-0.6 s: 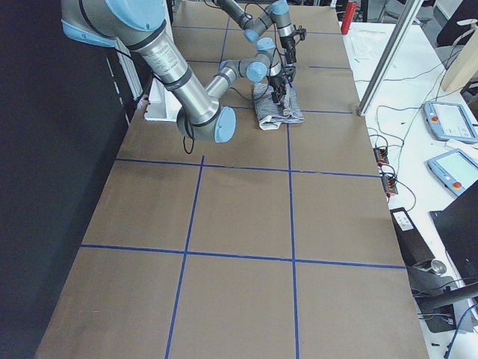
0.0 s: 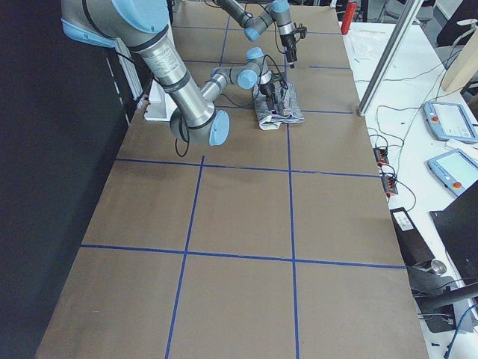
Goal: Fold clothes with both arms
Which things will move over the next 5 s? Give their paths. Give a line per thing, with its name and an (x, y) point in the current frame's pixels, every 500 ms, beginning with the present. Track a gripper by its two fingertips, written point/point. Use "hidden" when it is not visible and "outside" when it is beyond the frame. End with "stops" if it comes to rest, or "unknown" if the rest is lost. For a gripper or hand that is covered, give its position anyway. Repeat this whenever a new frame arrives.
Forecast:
robot's left gripper: (295, 63)/(293, 69) (295, 62)/(292, 69) (295, 62)/(292, 69) (293, 69)/(292, 76) (286, 80)/(284, 88) (285, 83)/(283, 91) (288, 82)/(287, 91) (298, 74)/(297, 84) (304, 67)/(303, 76) (305, 45)/(300, 54) (302, 6)/(294, 15)
robot's right gripper: (276, 104)/(275, 114) (287, 110)/(286, 120) (309, 113)/(307, 123) (322, 106)/(320, 118) (321, 108)/(319, 120) (320, 109)/(319, 122) (320, 110)/(319, 122) (320, 111)/(319, 124) (318, 112)/(317, 125) (320, 127)/(322, 142) (314, 174)/(323, 193)

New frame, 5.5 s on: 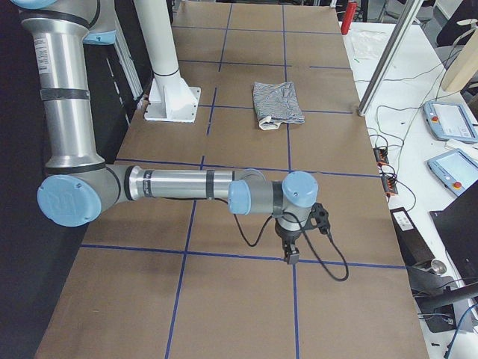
robot's right gripper: (280, 232)/(288, 258) (263, 239)/(267, 266) (256, 233)/(258, 260) (254, 234)/(256, 262) stops

